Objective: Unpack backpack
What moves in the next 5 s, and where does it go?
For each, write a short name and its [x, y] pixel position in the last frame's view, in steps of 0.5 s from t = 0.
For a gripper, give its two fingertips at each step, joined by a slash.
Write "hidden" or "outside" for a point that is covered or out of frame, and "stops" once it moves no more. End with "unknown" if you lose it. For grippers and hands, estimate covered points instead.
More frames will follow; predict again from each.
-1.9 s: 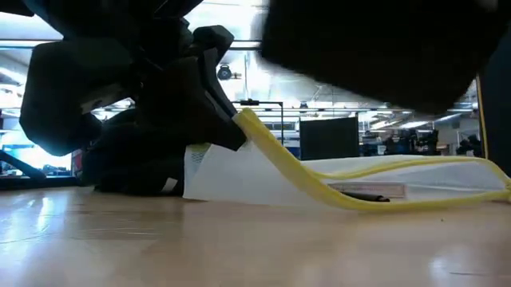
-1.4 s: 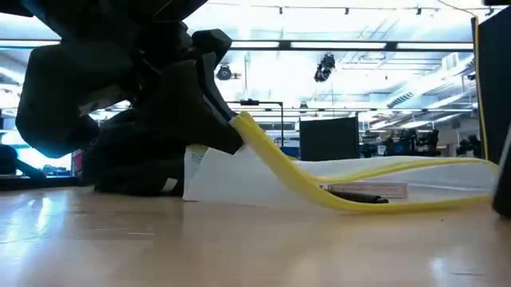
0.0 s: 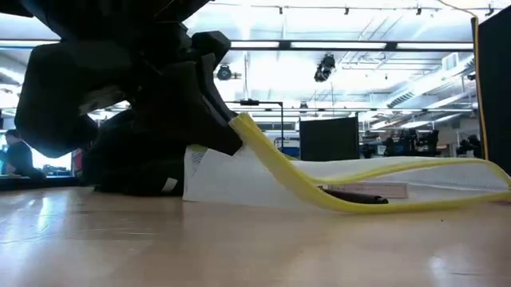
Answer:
black pen: [343, 195] [346, 195] [349, 195] [357, 195] [382, 179] [419, 155] hidden hidden hidden [501, 214] [501, 214]
left gripper: [235, 154]/[244, 142] [242, 147]/[251, 135] [249, 140]/[258, 127] [252, 140]/[261, 127] [250, 140]/[259, 128] [248, 142]/[257, 130] stops
right gripper: outside outside [361, 180]/[353, 175] [372, 191]/[360, 185] [389, 182]/[377, 175] [414, 162]/[406, 154] outside outside outside [414, 153]/[392, 125] [372, 164]/[361, 155]

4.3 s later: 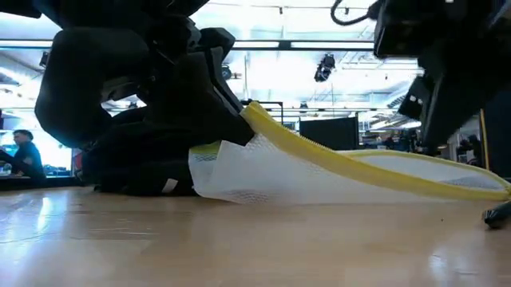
white mesh pouch with yellow zipper: [331, 167] [331, 166] [332, 166] [333, 166] [333, 166] [335, 167] [338, 168] [342, 168] [339, 160] [331, 147] [316, 149]
round pink patterned case: [259, 193] [259, 193] [259, 193] [259, 193] [259, 193] [259, 193] [262, 192] [266, 192] [270, 187] [273, 181] [275, 182]
left gripper: [245, 144]/[255, 132] [246, 145]/[256, 133] [250, 128]/[259, 116] [257, 85]/[265, 72] [289, 96]/[297, 84] [285, 123]/[293, 115] [284, 134]/[292, 128] [292, 135]/[301, 128] [301, 112]/[309, 105] [309, 73]/[318, 65] [306, 75]/[315, 68]
right gripper: [430, 149]/[404, 112] [389, 160]/[374, 143] [360, 165]/[352, 160] [351, 162]/[343, 157] [342, 157]/[334, 152] [317, 144]/[310, 138] [313, 138]/[306, 132] [325, 137]/[318, 131] [347, 148]/[338, 140] [375, 166]/[364, 156] [355, 163]/[344, 154]

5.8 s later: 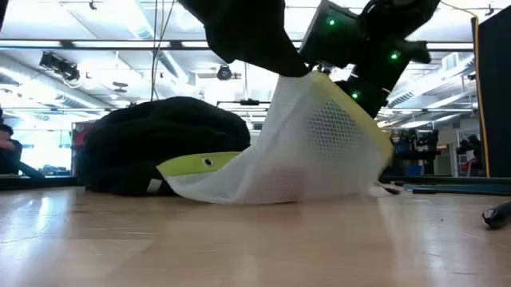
white mesh pouch with yellow zipper: [291, 151] [294, 156] [294, 156] [290, 159] [285, 161] [281, 162] [283, 162] [282, 162] [280, 162] [279, 163] [273, 163]
round pink patterned case: [277, 184] [267, 187] [264, 185] [261, 187] [257, 188] [252, 190] [251, 191] [251, 190] [248, 190] [245, 191] [242, 191]
left gripper: [302, 77]/[310, 71] [295, 85]/[303, 81] [293, 87]/[301, 83] [288, 91]/[296, 88] [286, 96]/[294, 92] [283, 98]/[291, 95] [282, 99]/[289, 96] [281, 100]/[288, 97] [278, 102]/[286, 99] stops
right gripper: [323, 159]/[311, 150] [359, 165]/[346, 153] [354, 161]/[343, 150] [360, 169]/[335, 145] [359, 176]/[331, 149] [380, 183]/[350, 159] [388, 181]/[356, 157] [368, 176]/[339, 155] [365, 182]/[334, 159] [372, 186]/[339, 162] [378, 193]/[343, 169]

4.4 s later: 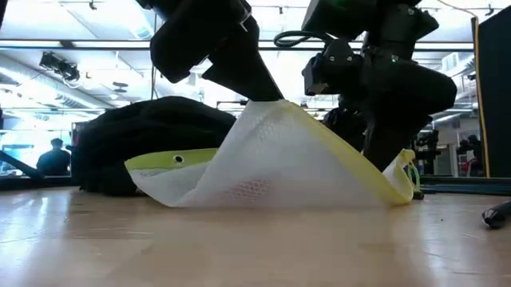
white mesh pouch with yellow zipper: [279, 163] [275, 163] [265, 163] [269, 164] [273, 165] [275, 165] [275, 165] [276, 164] [280, 159] [282, 156] [273, 156]
red and white playing card box: hidden hidden hidden hidden hidden [425, 138] [435, 178] [443, 210] stops
round pink patterned case: [245, 191] [244, 191] [237, 192] [239, 192] [240, 192] [241, 192] [241, 192] [243, 192] [251, 189] stops
left gripper: [278, 102]/[285, 99] [278, 103]/[285, 100] [278, 106]/[286, 103] [274, 107]/[282, 103] [271, 107]/[278, 103] [268, 108]/[275, 104] [268, 108]/[275, 104] [271, 106]/[279, 102] [286, 97]/[294, 92] [297, 90]/[306, 85] [295, 92]/[303, 88]
right gripper: [370, 185]/[337, 161] [380, 191]/[345, 168] [369, 198]/[337, 174] [415, 168]/[366, 149] [460, 139]/[396, 124] [509, 147]/[443, 134] [509, 189]/[440, 161] [493, 217]/[426, 179] [403, 187]/[366, 165] [330, 164]/[316, 153] [321, 165]/[306, 154]

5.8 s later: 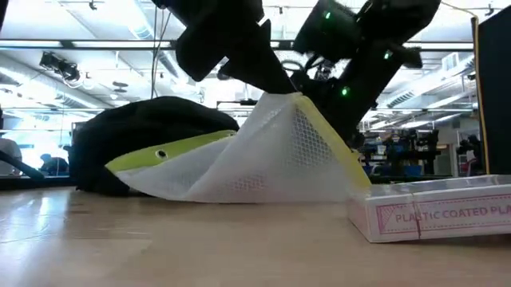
white mesh pouch with yellow zipper: [259, 158] [257, 159] [272, 161] [293, 163] [343, 171] [335, 183] [335, 183] [335, 183] [335, 183] [335, 179] [324, 172]
red and white playing card box: [443, 210] [443, 210] [443, 210] [443, 210] [442, 210] [447, 223] stops
small white block: hidden hidden hidden [384, 105] [454, 121] [488, 142] [495, 175] [499, 185] stops
round pink patterned case: [246, 186] [244, 185] [244, 182] [253, 181] [302, 191] [311, 192] [311, 192] [311, 192] [311, 192] [310, 193] [301, 188]
left gripper: [291, 96]/[299, 92] [294, 104]/[302, 99] [277, 111]/[286, 105] [263, 114]/[274, 107] [266, 99]/[277, 91] [272, 55]/[281, 48] [258, 49]/[264, 41] [257, 58]/[263, 49] [236, 110]/[243, 103] [239, 158]/[248, 150] [232, 176]/[245, 162]
right gripper: [307, 167]/[291, 155] [310, 171]/[298, 159] [350, 140]/[340, 125] [397, 117]/[388, 100] [474, 132]/[461, 116] [509, 154]/[491, 140] [509, 182]/[491, 170] [461, 154]/[443, 151] [479, 191]/[452, 182] [415, 179]/[391, 163] [373, 185]/[347, 165]

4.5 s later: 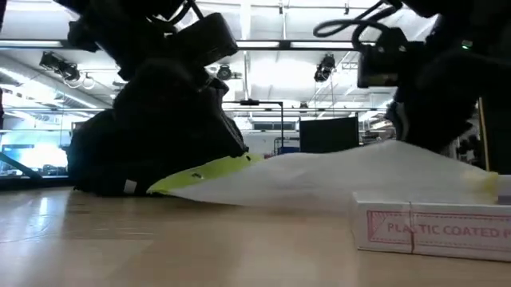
white mesh pouch with yellow zipper: [335, 179] [324, 172] [316, 167] [319, 166] [319, 170] [319, 174] [320, 178] [323, 183] [335, 183] stops
round pink patterned case: [310, 193] [301, 188] [294, 185] [293, 187] [310, 181] [383, 148] [444, 112] [459, 64] [391, 22] [384, 34] [352, 53]
black backpack: [157, 147] [158, 148] [160, 149] [161, 149] [161, 149] [161, 149] [162, 149] [166, 149] stops
left gripper: [239, 158]/[248, 150] [232, 176]/[245, 162] [227, 188]/[244, 169] [232, 184]/[250, 163] [228, 195]/[246, 178] [230, 196]/[249, 183] [234, 196]/[253, 187] [240, 192]/[259, 187] [259, 180]/[273, 175] [270, 134]/[278, 128] [260, 41]/[267, 34]
right gripper: [415, 179]/[391, 163] [373, 185]/[347, 165] [333, 191]/[306, 167] [309, 195]/[284, 172] [325, 190]/[299, 168] [387, 162]/[357, 131] [440, 126]/[404, 103] [463, 61]/[406, 110] [423, 20]/[378, 73] [382, 9]/[373, 83] [334, 30]/[306, 87]

